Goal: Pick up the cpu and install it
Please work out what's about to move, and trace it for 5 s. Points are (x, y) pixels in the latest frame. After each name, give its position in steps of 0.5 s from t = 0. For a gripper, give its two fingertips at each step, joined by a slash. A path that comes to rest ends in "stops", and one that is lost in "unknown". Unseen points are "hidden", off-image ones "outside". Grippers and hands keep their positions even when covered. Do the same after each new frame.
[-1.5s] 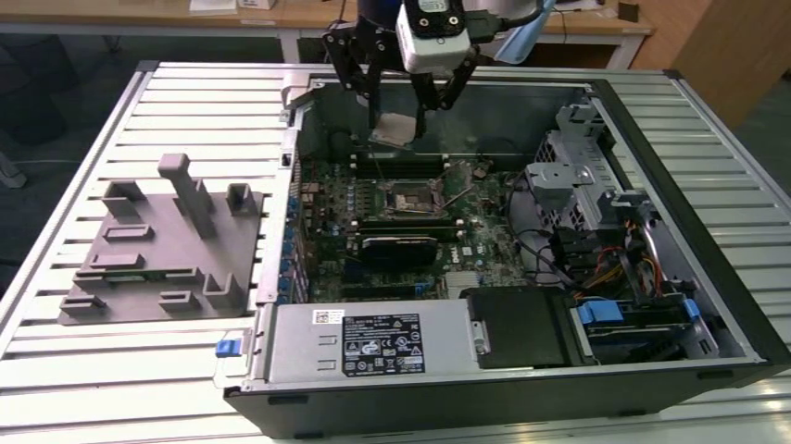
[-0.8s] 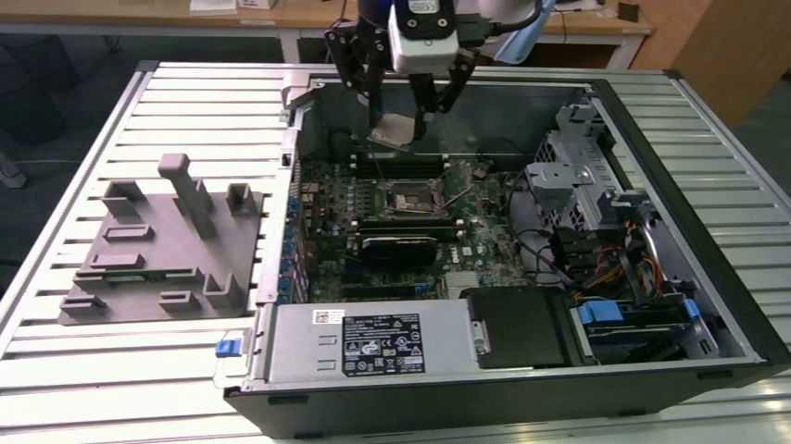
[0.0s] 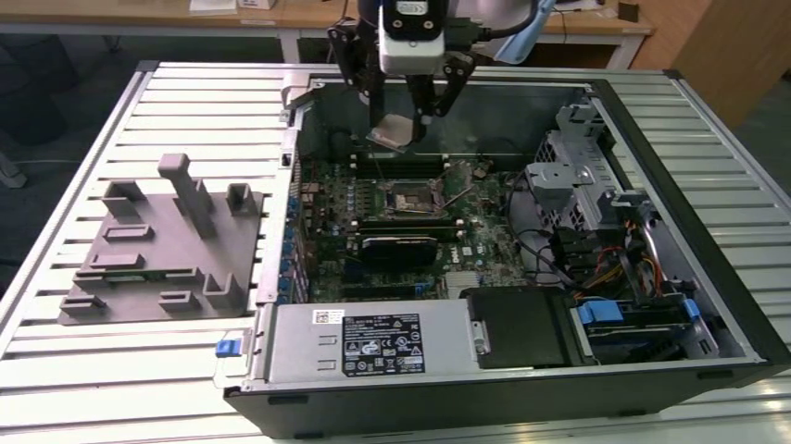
gripper: (415, 146)/(381, 133) (414, 148)/(381, 134) (414, 150)/(382, 134) (412, 152)/(383, 134) (411, 154)/(385, 135) (410, 156)/(386, 135) (408, 158)/(387, 136) (407, 161)/(388, 137) (405, 163)/(389, 139) stops

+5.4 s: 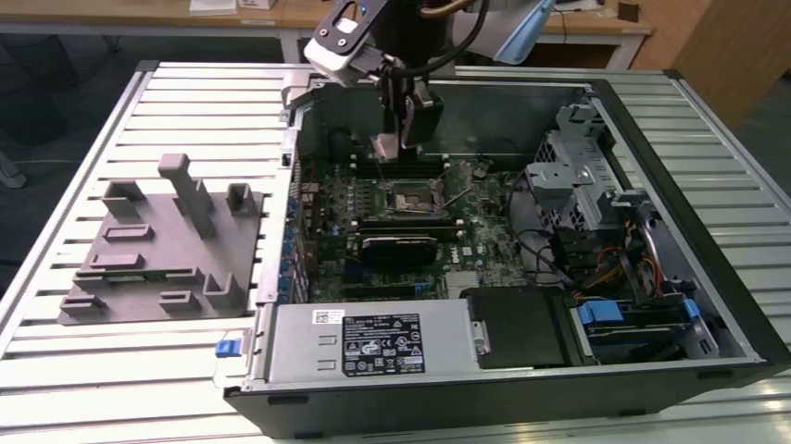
square silver CPU chip: (395, 147) (397, 148) (399, 149) (402, 150) (407, 150) (410, 152) (412, 154) (412, 156) stops
gripper: (405, 167)/(394, 143) (404, 170)/(395, 146) (405, 172)/(397, 148) (412, 170)/(403, 146) (415, 171)/(407, 147) (417, 171)/(409, 148) (418, 174)/(411, 151) stops

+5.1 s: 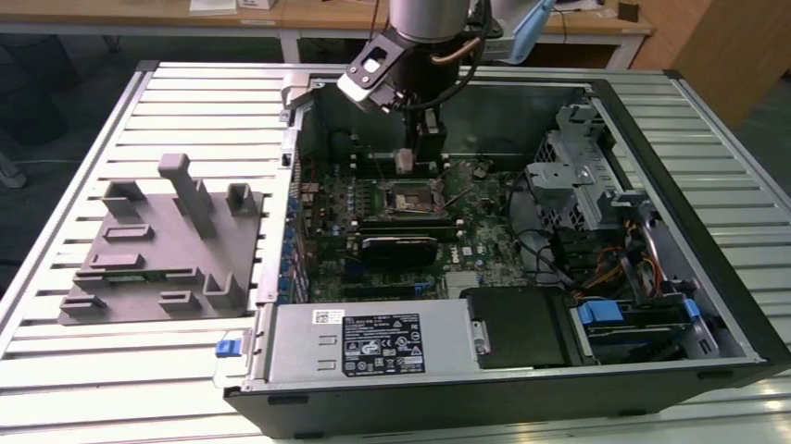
square silver CPU chip: (413, 160) (414, 163) (414, 166) (414, 169) (414, 171) (414, 172) (414, 173) (414, 174) (414, 174) stops
gripper: (419, 178)/(413, 156) (418, 181)/(413, 159) (418, 185)/(413, 163) (418, 187)/(413, 165) (418, 190)/(413, 168) (418, 191)/(413, 170) (418, 192)/(413, 170) (418, 191)/(413, 170) (417, 192)/(412, 171) stops

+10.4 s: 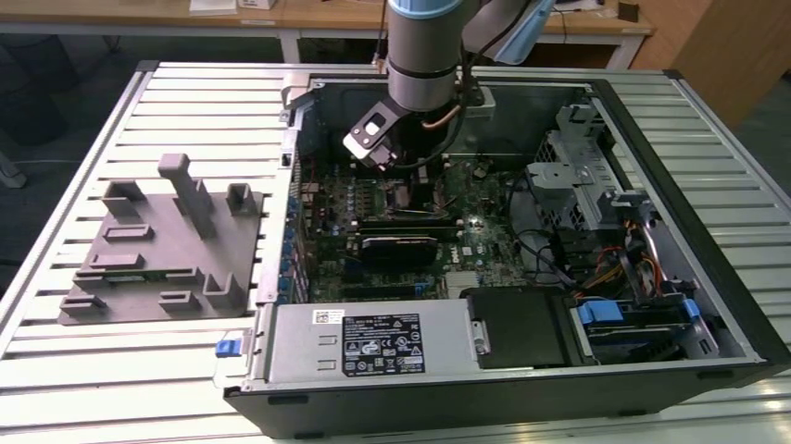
gripper: (414, 213)/(411, 192) (414, 213)/(411, 192) (414, 213)/(411, 192) (414, 214)/(411, 190) (415, 213)/(411, 188) (415, 209)/(411, 187) (414, 204)/(412, 191) (413, 198)/(412, 194) (413, 194)/(413, 194) stops

